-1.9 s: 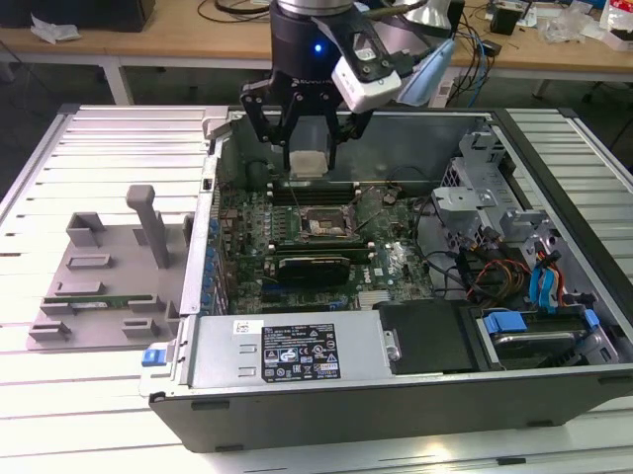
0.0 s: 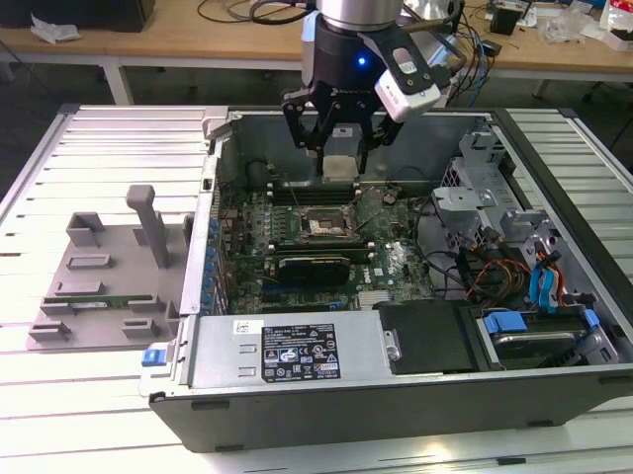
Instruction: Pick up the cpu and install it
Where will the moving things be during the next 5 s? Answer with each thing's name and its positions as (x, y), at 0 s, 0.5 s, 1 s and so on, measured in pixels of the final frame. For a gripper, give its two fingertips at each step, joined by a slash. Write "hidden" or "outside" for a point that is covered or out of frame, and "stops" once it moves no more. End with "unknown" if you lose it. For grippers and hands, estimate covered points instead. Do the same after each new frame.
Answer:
square silver CPU: (340, 169) (342, 170) (343, 172) (342, 173) (342, 175) (341, 177) (339, 180) (338, 182) (336, 185) (335, 187) (333, 189)
gripper: (357, 171)/(322, 172) (359, 172)/(325, 174) (359, 173)/(325, 174) (358, 175)/(324, 177) (357, 176)/(323, 177) (357, 178)/(323, 180) (356, 181)/(322, 183) (352, 183)/(319, 185) (348, 182)/(316, 183) (347, 186)/(315, 187) (346, 188)/(315, 189)

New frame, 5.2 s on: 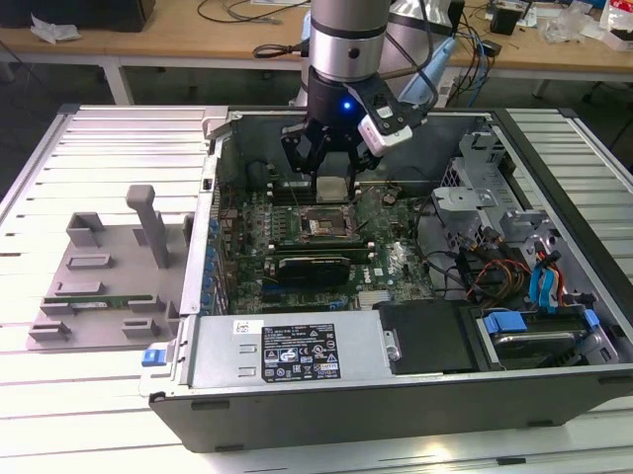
gripper: (346, 189)/(315, 191) (346, 193)/(315, 195) (345, 197)/(315, 198) (345, 199)/(314, 200) (345, 199)/(314, 200) (345, 199)/(314, 200) (345, 200)/(314, 200) (345, 203)/(314, 199) stops

